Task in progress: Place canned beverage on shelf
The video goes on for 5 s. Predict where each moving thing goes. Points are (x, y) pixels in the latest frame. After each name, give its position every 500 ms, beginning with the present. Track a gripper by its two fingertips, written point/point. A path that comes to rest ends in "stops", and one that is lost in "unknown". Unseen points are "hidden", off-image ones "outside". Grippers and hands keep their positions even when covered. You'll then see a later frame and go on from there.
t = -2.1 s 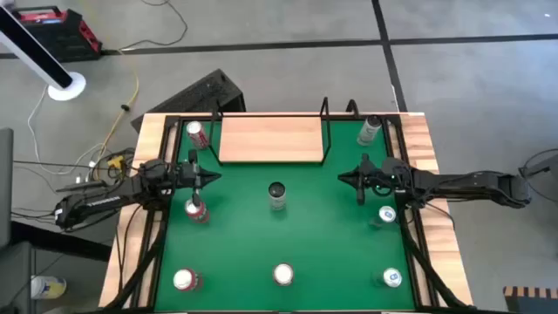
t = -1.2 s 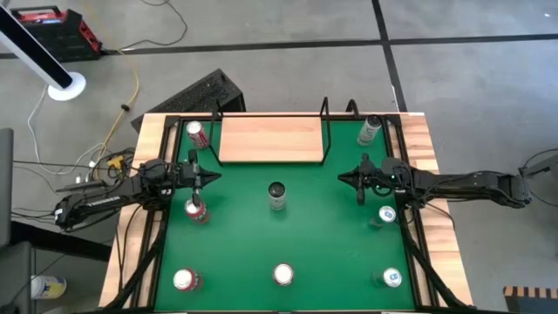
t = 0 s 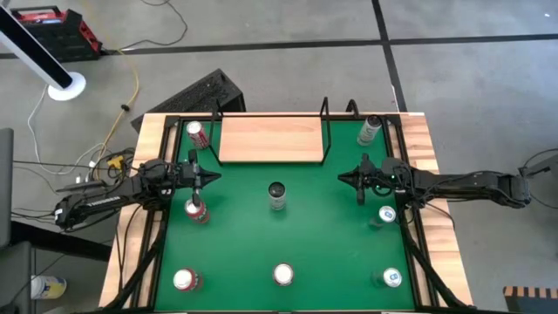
robot's left gripper: (222, 176)/(222, 176) (222, 176)/(222, 176) (222, 177)/(222, 177) (209, 148)/(209, 148) (194, 121)/(194, 121) (186, 108)/(194, 112) (185, 116)/(200, 121) (188, 122)/(202, 128) (191, 125)/(203, 132) (191, 129)/(200, 135) (186, 127)/(196, 134)
robot's right gripper: (337, 178)/(337, 176) (337, 178)/(337, 176) (337, 178)/(337, 176) (336, 166)/(337, 163) (331, 145)/(332, 142) (309, 153)/(309, 150) (305, 165)/(305, 162) stops

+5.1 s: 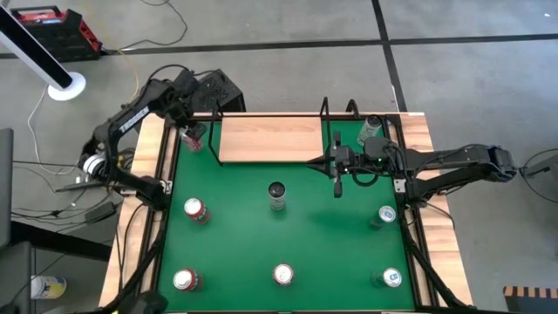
dark red soda can: (191, 139) (190, 112) (217, 103) (236, 134) (235, 137) stops
robot's left gripper: (184, 127)/(194, 133) (178, 104)/(190, 112) (210, 99)/(219, 109) (231, 123)/(236, 133) (230, 126)/(234, 137) (231, 126)/(236, 137) (233, 126)/(239, 138) (237, 113)/(243, 126) (215, 101)/(222, 116) (201, 114)/(209, 128) (197, 116)/(206, 129)
robot's right gripper: (305, 165)/(305, 162) (305, 164)/(305, 161) (305, 164)/(305, 161) (305, 164)/(305, 161) (305, 164)/(305, 161) (305, 164)/(305, 161) (305, 164)/(305, 161) (305, 161)/(305, 158) (270, 149)/(270, 148) (243, 152)/(243, 152) (235, 151)/(235, 151)

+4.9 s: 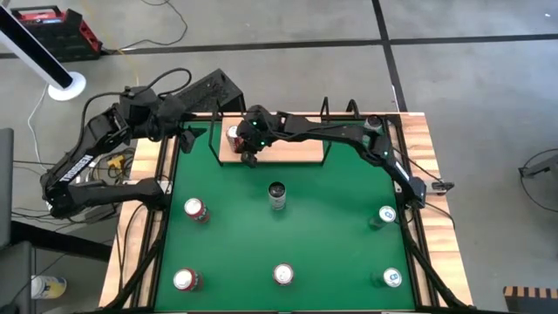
dark red soda can: (236, 140) (235, 136) (235, 131) (234, 130) (234, 129) (234, 128) (234, 126) (235, 122) (236, 121) stops
robot's right gripper: (235, 152)/(235, 151) (237, 144)/(237, 144) (238, 136)/(238, 136) (232, 138)/(232, 138) (235, 131)/(235, 131) (228, 144)/(228, 144) (230, 133)/(231, 133) (232, 126)/(232, 126) (232, 126)/(232, 126) (233, 121)/(233, 121) (231, 127)/(231, 127)

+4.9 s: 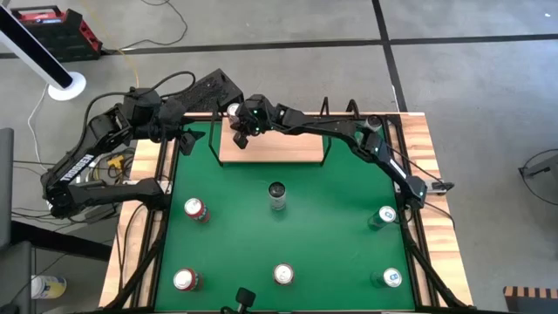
red soda can: (196, 210) (196, 210) (196, 210) (196, 210) (196, 210) (197, 210) (197, 209) (209, 204) (249, 160) (260, 141) (261, 142)
robot's left gripper: (195, 120)/(205, 132) (198, 126)/(206, 138) (196, 155)/(198, 169) (200, 189)/(200, 204) (202, 195)/(200, 212) (199, 197)/(196, 218) (197, 198)/(196, 218) (208, 195)/(207, 211) (251, 147)/(250, 164) (261, 132)/(259, 147) (261, 132)/(258, 147)
robot's right gripper: (231, 127)/(231, 127) (232, 131)/(233, 131) (270, 145)/(270, 145) (311, 155)/(311, 155) (315, 152)/(315, 151) (310, 156)/(310, 155) stops

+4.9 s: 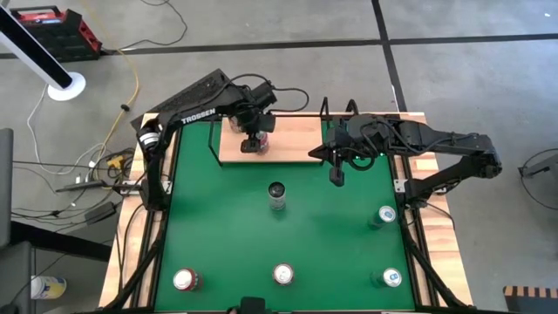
robot's left gripper: (261, 132)/(259, 146) (263, 126)/(261, 145) (255, 110)/(256, 131) (259, 114)/(269, 129) (258, 118)/(271, 131) (257, 125)/(270, 139) (256, 130)/(266, 144) (261, 131)/(264, 146) (262, 130)/(262, 145) (264, 130)/(262, 148) (265, 124)/(263, 143)
robot's right gripper: (309, 154)/(309, 153) (308, 154)/(308, 153) (297, 147)/(297, 147) (301, 152)/(301, 152) (305, 146)/(305, 145) stops

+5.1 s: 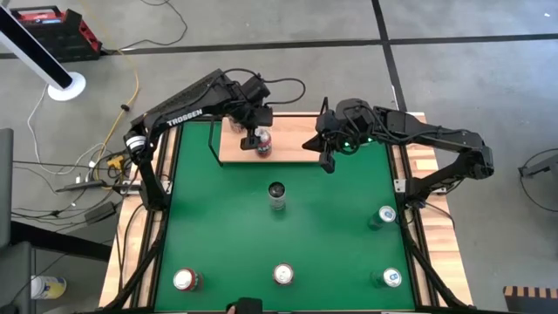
red soda can: (262, 143) (262, 143) (262, 143) (262, 144) (262, 144) (262, 144) (262, 144) (262, 141) (262, 136) (261, 131) (259, 127)
robot's left gripper: (264, 123)/(263, 142) (261, 116)/(261, 136) (228, 117)/(232, 134) (207, 127)/(210, 142) (205, 150)/(203, 159) (211, 165)/(211, 167) (220, 177)/(220, 177) stops
robot's right gripper: (302, 147)/(302, 146) (302, 144)/(302, 143) (270, 152)/(270, 151) (261, 154)/(261, 153) (262, 155)/(262, 154) (263, 153)/(263, 153) (263, 150)/(263, 150) (264, 144)/(264, 144) (263, 139)/(263, 139) (260, 136)/(260, 136) (260, 132)/(260, 132)

